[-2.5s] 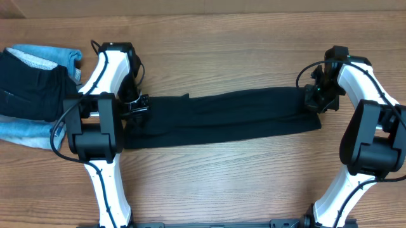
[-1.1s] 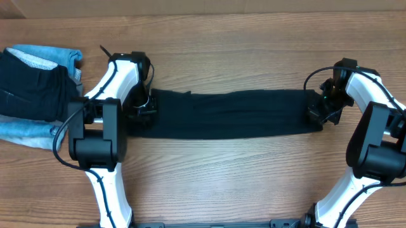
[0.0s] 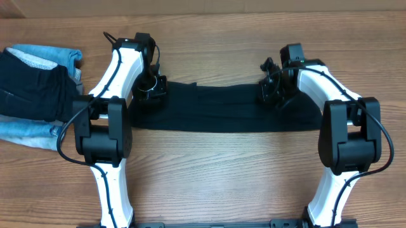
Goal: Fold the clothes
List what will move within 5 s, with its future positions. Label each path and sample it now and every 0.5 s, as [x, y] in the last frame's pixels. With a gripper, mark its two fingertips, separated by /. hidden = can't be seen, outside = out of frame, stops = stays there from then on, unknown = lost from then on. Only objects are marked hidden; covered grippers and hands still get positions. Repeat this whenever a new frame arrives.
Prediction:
black garment: [225, 108] [225, 108] [225, 108] [225, 108] [225, 108] [225, 108] [225, 108] [226, 109] [227, 109] [229, 110] [235, 111]
robot's left gripper: [160, 105]/[161, 105] [181, 96]/[190, 99] [189, 99]/[197, 107] [198, 96]/[202, 105] [199, 98]/[204, 109] [201, 105]/[204, 110] [202, 110]/[203, 113] [214, 120]/[215, 121] [222, 107]/[222, 107] [219, 109]/[219, 109] [214, 115]/[215, 116]
robot's right gripper: [258, 99]/[259, 99] [259, 102]/[263, 102] [258, 102]/[263, 103] [258, 102]/[264, 103] [259, 102]/[265, 103] [258, 101]/[265, 102] [258, 101]/[266, 102] [265, 110]/[267, 110] [269, 122]/[269, 122] [274, 129]/[275, 129] [301, 128]/[301, 128]

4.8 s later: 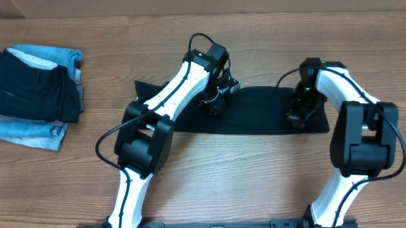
robot's left gripper: [218, 112]/[218, 112] [212, 117]/[212, 117] [205, 110]/[205, 110] [175, 100]/[176, 100] [144, 94]/[159, 92] [143, 94]/[157, 91] [143, 94]/[157, 91] [143, 94]/[157, 91] [157, 99]/[165, 98] [161, 106]/[169, 105] [165, 115]/[167, 114]
robot's right gripper: [294, 127]/[294, 127] [311, 126]/[311, 126] [330, 115]/[330, 115] [277, 98]/[277, 98] [216, 103]/[225, 103] [205, 111]/[214, 113] [206, 110]/[215, 112] [204, 116]/[206, 117] [203, 124]/[205, 125] stops

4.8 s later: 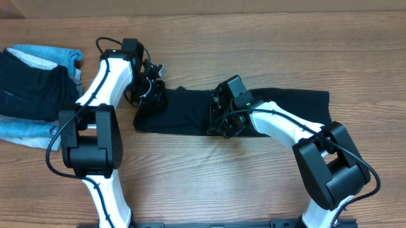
robot's left gripper: [159, 105]/[167, 105] [161, 122]/[163, 122] [150, 128]/[153, 127] [146, 120]/[146, 120] [161, 98]/[175, 97] [170, 104]/[178, 103] [169, 115]/[171, 115] [164, 97]/[167, 97] [179, 101]/[181, 101] [180, 113]/[183, 112] [178, 113]/[181, 112]
robot's right gripper: [203, 124]/[205, 125] [205, 126]/[207, 126] [210, 125]/[213, 126] [213, 111]/[227, 114] [207, 107]/[213, 107] [206, 109]/[212, 110] [208, 112]/[214, 112] [208, 101]/[208, 101] [195, 103]/[195, 103] [202, 117]/[202, 117] [239, 117]/[239, 117]

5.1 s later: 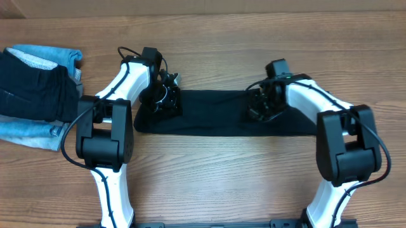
black garment: [233, 112] [235, 113] [237, 113] [236, 113] [239, 111] [249, 107] [243, 107] [226, 110] stops
robot's left gripper: [178, 113]/[181, 112] [177, 114]/[179, 114] [143, 79]/[169, 76] [111, 83]/[138, 71] [111, 82]/[138, 70] [108, 84]/[136, 72] [108, 84]/[136, 73] [108, 84]/[136, 72] [108, 84]/[136, 72] stops
robot's right gripper: [247, 116]/[247, 116] [302, 108]/[307, 113] [330, 91]/[350, 108] [322, 116]/[344, 129] [318, 117]/[318, 117] [343, 98]/[343, 98] [278, 88]/[278, 88] [245, 112]/[253, 109] [239, 110]/[239, 110] [233, 117]/[233, 117] [233, 92]/[233, 92]

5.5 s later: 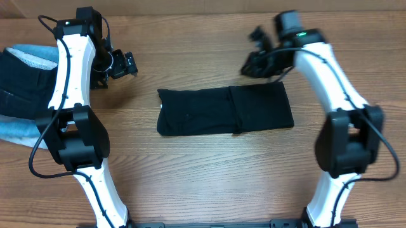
black garment: [226, 110] [226, 109] [225, 109] [219, 109] [224, 107] [237, 104] [227, 103] [209, 105] [232, 100] [234, 102] [222, 106]
robot's left gripper: [108, 87]/[136, 75] [121, 82]/[149, 72] [122, 81]/[149, 72] [122, 82]/[149, 72] [123, 82]/[150, 73] [132, 79]/[158, 70] [132, 77]/[158, 68] [132, 76]/[158, 68] [145, 74]/[171, 69] stops
robot's right gripper: [248, 71]/[252, 71] [303, 108]/[312, 111] [280, 109]/[292, 112] [275, 105]/[280, 105] [278, 105]/[278, 105] [302, 83]/[302, 83] [257, 89]/[257, 89] [232, 78]/[232, 78] [283, 74]/[283, 74] [282, 78]/[282, 78] [237, 84]/[237, 84]

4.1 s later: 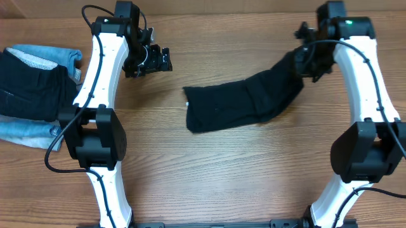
black garment: [244, 99] [232, 102] [220, 107] [215, 111] [235, 107] [262, 100] [251, 103] [233, 106] [227, 105] [221, 104] [217, 103]
robot's left gripper: [145, 74]/[171, 69] [143, 73]/[170, 68] [142, 73]/[170, 68] [137, 72]/[160, 67] [141, 74]/[166, 69] [147, 74]/[175, 70] [145, 71]/[173, 67] [144, 72]/[172, 68] [143, 72]/[171, 68] [142, 72]/[171, 69] [175, 78]/[198, 76]
robot's right gripper: [297, 74]/[297, 74] [270, 80]/[270, 80] [234, 87]/[235, 87] [212, 107]/[212, 107] [279, 78]/[279, 78] [323, 81]/[323, 81] [270, 82]/[270, 82] [234, 96]/[235, 96] [211, 101]/[211, 101] [182, 123]/[200, 108] [241, 78]/[267, 75]

